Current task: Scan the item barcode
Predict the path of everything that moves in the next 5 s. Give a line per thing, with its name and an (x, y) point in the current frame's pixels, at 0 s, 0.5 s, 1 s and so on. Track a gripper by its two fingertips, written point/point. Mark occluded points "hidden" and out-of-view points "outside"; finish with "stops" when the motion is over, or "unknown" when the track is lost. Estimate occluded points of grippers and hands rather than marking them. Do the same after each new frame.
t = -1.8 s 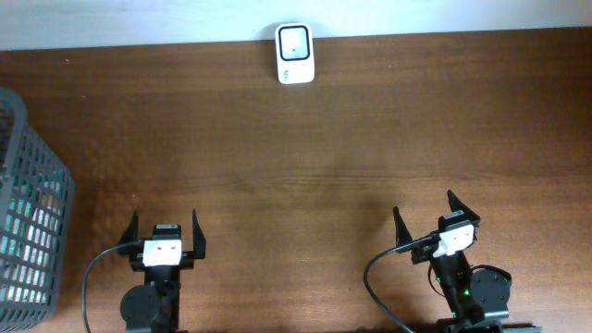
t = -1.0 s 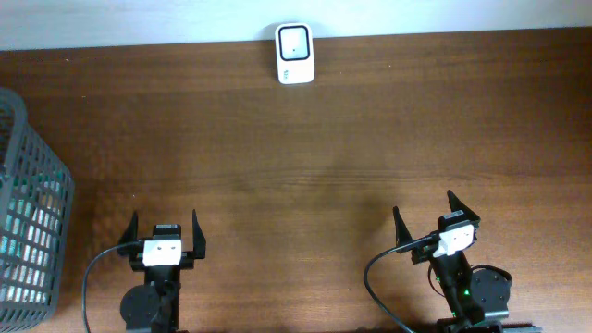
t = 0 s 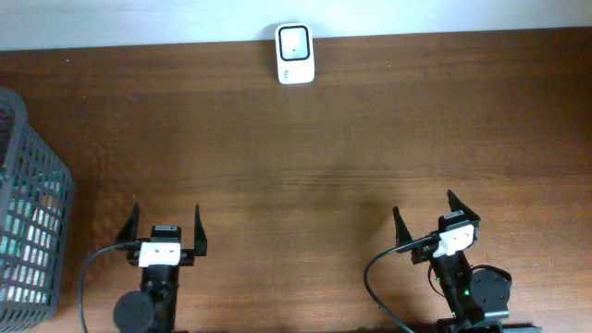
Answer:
small teal packet: hidden hidden hidden hidden hidden hidden (13, 94) (142, 111) (272, 161) (302, 187) (302, 187)
robot's left gripper: (139, 205)/(194, 208) (123, 117)/(181, 128) outside/(67, 64) outside outside/(20, 213) (11, 231)/(16, 229) outside (165, 99)/(165, 99) (279, 157)/(279, 157) (275, 147)/(314, 159) outside/(44, 64)

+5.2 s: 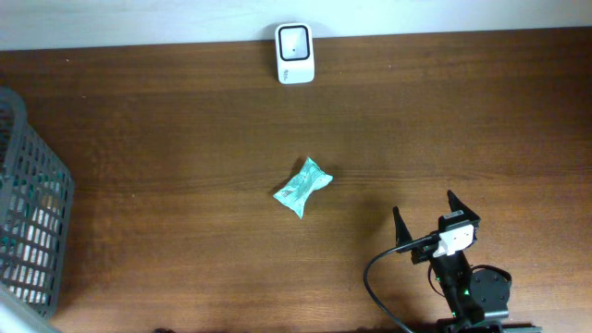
small orange pack: hidden hidden hidden hidden hidden (146, 92) (253, 161) (273, 177) stops
robot's left gripper: outside outside outside outside outside (177, 95)/(177, 95) (275, 166)/(282, 169) (202, 90)/(250, 103) (51, 92)/(112, 81) (1, 120)/(58, 93) (4, 123)/(60, 97)

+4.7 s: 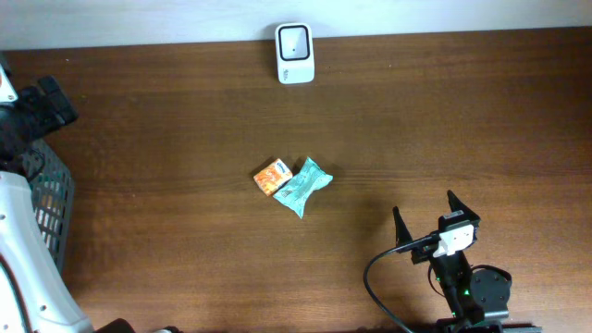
large green and white pouch: hidden hidden hidden hidden hidden hidden hidden hidden hidden (6, 185) (67, 131)
robot's left gripper: (4, 123)/(60, 96) (9, 125)/(63, 99) outside/(28, 113) outside outside/(28, 206) outside/(9, 188) outside/(8, 194) (4, 237)/(41, 215) (20, 232)/(51, 218) (5, 200)/(5, 200) outside

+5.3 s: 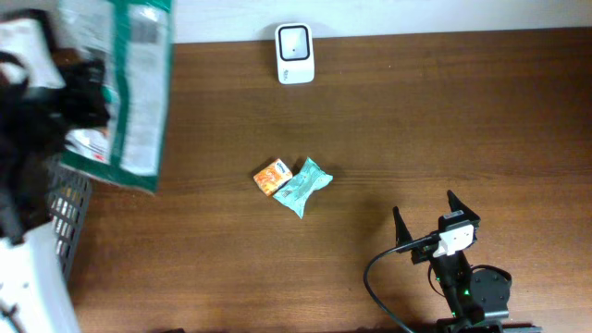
small orange pack: (273, 177) (274, 177) (291, 171) stops
large green and white pouch: (115, 89) (192, 161) (255, 194) (259, 199) stops
jar with green lid: hidden hidden hidden hidden hidden hidden hidden hidden hidden (91, 57) (212, 126)
robot's left gripper: (107, 66)/(107, 66) (209, 161)/(209, 161) (253, 170)/(254, 169) (174, 103)/(222, 91) outside outside outside outside outside (40, 64)/(78, 51) (201, 125)/(227, 122)

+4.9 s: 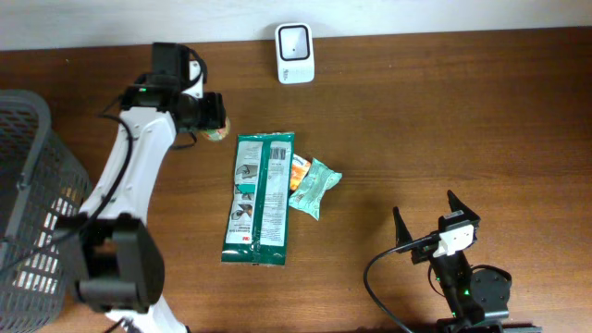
jar with green lid: (212, 123) (216, 142) stops
white tube with gold cap: (52, 239) (52, 239) (52, 239) (52, 239) (52, 239) (52, 239) (54, 239) (43, 228) (16, 205) (6, 206) (8, 223)
robot's left gripper: (196, 119)/(223, 115) (196, 150)/(237, 146) outside/(25, 89) outside/(9, 180) (9, 251)/(51, 232) (41, 234)/(48, 231) (40, 214)/(70, 210) (62, 221)/(85, 219) (33, 192)/(40, 191) outside outside

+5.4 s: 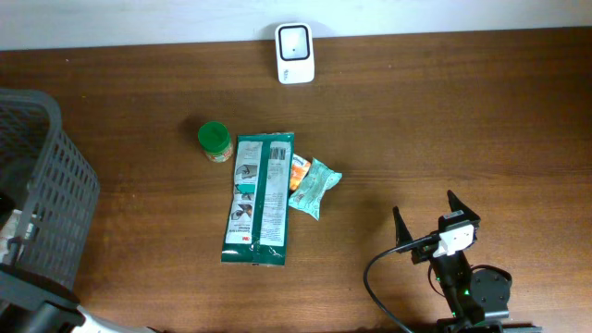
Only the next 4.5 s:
white tube with gold cap: (9, 237) (9, 231) (7, 228) (2, 196) (137, 159) (272, 123) (352, 131) (370, 166) (372, 181) (373, 182)
robot's left gripper: outside/(15, 205) outside/(36, 242) (12, 273)/(25, 268) (3, 203)/(7, 202) (64, 33)/(70, 34) (303, 104)/(305, 106) (344, 138)/(346, 140) (360, 163)/(363, 165) (331, 128)/(363, 149) (122, 63)/(173, 66)

